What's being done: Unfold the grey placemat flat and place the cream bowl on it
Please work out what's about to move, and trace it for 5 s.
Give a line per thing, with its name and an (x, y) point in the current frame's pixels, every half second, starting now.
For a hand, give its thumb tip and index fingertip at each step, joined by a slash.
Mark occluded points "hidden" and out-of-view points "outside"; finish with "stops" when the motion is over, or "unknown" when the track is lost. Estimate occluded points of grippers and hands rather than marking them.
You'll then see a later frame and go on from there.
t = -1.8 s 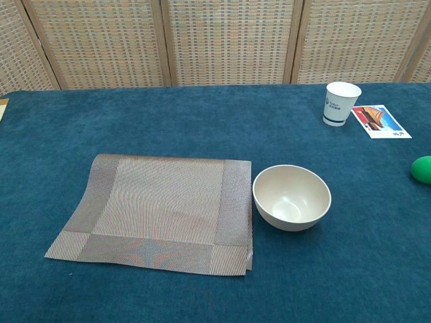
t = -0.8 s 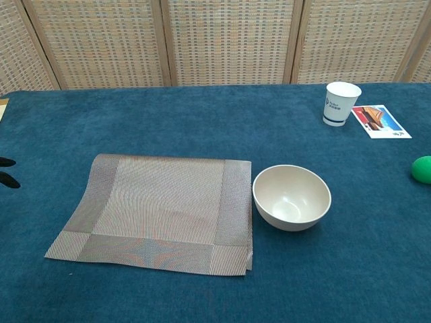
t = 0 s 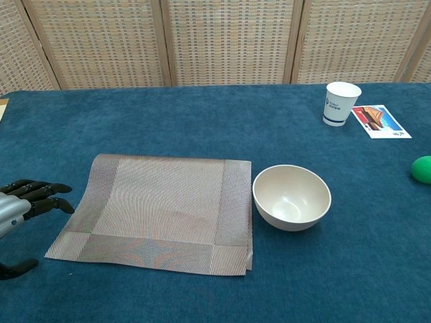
grey placemat: (162, 215) (163, 214) (164, 212) (164, 212) (164, 212) (164, 211) (163, 211) (162, 196) (166, 183) (169, 189) (170, 190)
left robot hand: (36, 262)/(73, 212) (44, 259)/(71, 223) (52, 251)/(69, 225) (55, 250)/(61, 240) (57, 245)/(62, 240) (58, 231)/(63, 230) (64, 181)/(68, 180) (83, 117)/(86, 114) (94, 87)/(99, 79) (89, 90)/(98, 57) (50, 109)/(62, 49)

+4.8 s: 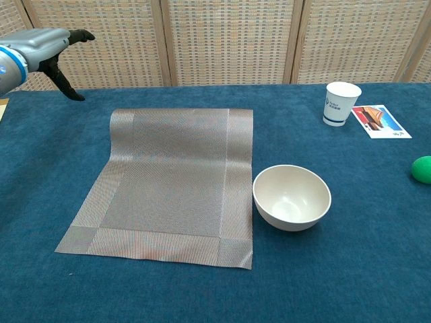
cream bowl: (292, 197) (292, 197) (292, 197) (292, 197) (292, 197) (292, 197) (292, 197) (303, 183) (330, 165) (371, 128) (383, 118)
left robot hand: (84, 99)/(93, 38) (0, 124)/(15, 65) outside outside outside outside outside outside outside outside outside
right robot hand: outside outside outside outside (368, 245)/(334, 190) (331, 239)/(308, 198) (315, 233)/(315, 215) (323, 211)/(327, 196) (327, 201)/(335, 188) (369, 161)/(375, 148) (382, 147)/(387, 135)

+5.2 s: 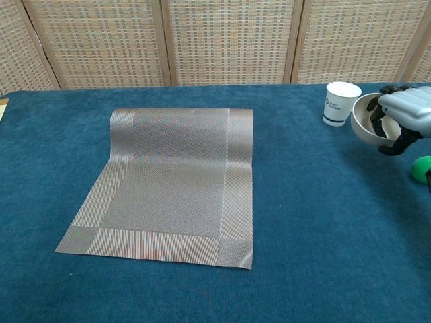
cream bowl: (380, 120) (380, 135) (380, 135) hidden (380, 135) stops
right robot hand: (379, 149)/(385, 137) (389, 170)/(373, 137) (365, 190)/(330, 137) (308, 231)/(255, 159) (272, 260)/(221, 193) (258, 273)/(213, 208) (250, 273)/(214, 213) (245, 260)/(214, 211) (245, 247)/(225, 218) (242, 244)/(231, 228) (239, 246)/(228, 232)

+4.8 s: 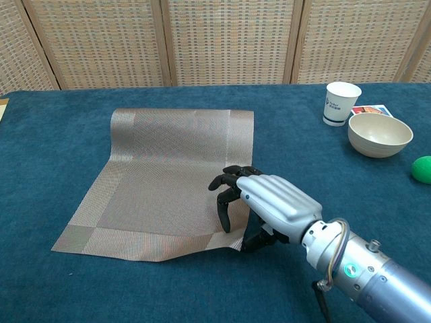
grey placemat: (167, 188) (168, 189) (189, 192) (228, 195) (269, 194) (303, 191) (314, 189) stops
left robot hand: outside outside outside outside outside outside outside outside (7, 159)/(35, 85) (55, 154)/(83, 90) (115, 158)/(143, 104)
right robot hand: (238, 245)/(228, 231) (242, 245)/(232, 231) (282, 225)/(280, 215) (335, 196)/(333, 186) (382, 174)/(374, 162) (414, 148)/(404, 136) (424, 135)/(414, 122) outside outside outside outside

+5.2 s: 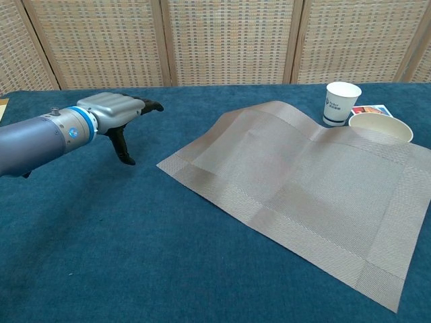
grey placemat: (315, 192) (315, 192) (315, 192) (316, 191) (317, 191) (314, 192) (310, 193) (299, 197) (277, 209) (259, 222) (244, 230)
left robot hand: (134, 164)/(162, 110) (150, 170)/(180, 118) (161, 167)/(190, 122) (170, 161)/(192, 135) (178, 157)/(196, 139) (179, 153)/(191, 145) (175, 149)/(179, 148) (161, 158)/(165, 157) (136, 193)/(141, 192) (114, 230)/(120, 228) (88, 257)/(128, 212)

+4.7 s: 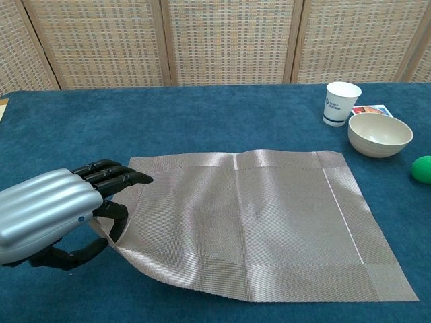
grey placemat: (253, 227) (238, 232) stops
cream bowl: (380, 135) (380, 135) (380, 135) (380, 135) (380, 135) (380, 135) (380, 135) (378, 134) (370, 131) (372, 122) (366, 120)
left robot hand: (106, 242)/(113, 240) (75, 268)/(138, 193) (22, 233)/(75, 158) outside outside outside outside outside outside outside outside
right robot hand: outside outside outside outside outside (398, 159)/(382, 119) (385, 157)/(378, 135) (380, 156)/(378, 141) (380, 154)/(385, 143) (377, 153)/(384, 140) (375, 151)/(382, 139)

